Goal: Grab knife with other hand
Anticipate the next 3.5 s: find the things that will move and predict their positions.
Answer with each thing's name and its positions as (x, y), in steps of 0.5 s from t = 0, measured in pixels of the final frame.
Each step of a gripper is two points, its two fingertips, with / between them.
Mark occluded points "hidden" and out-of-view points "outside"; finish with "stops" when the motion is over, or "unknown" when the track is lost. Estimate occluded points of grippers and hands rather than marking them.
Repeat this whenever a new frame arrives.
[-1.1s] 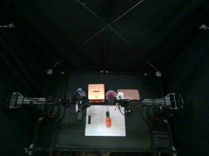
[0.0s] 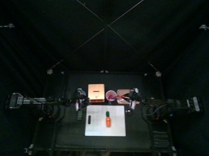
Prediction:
red plastic knife: (119, 97) (113, 105) (111, 106) (111, 106) (111, 107) (111, 107) (111, 107) (112, 111)
robot's left gripper: (89, 98)/(90, 105) (92, 98)/(93, 105) (101, 104)/(101, 112) (107, 106)/(108, 113) (106, 107)/(106, 114) (106, 108)/(106, 113) (106, 108)/(106, 112) (104, 109)/(104, 113)
robot's right gripper: (122, 98)/(123, 95) (119, 103)/(119, 102) (116, 105)/(116, 104) (116, 106)/(116, 105) (116, 106)/(116, 105) (116, 106)/(116, 105) (116, 107)/(116, 106) (118, 110)/(118, 109)

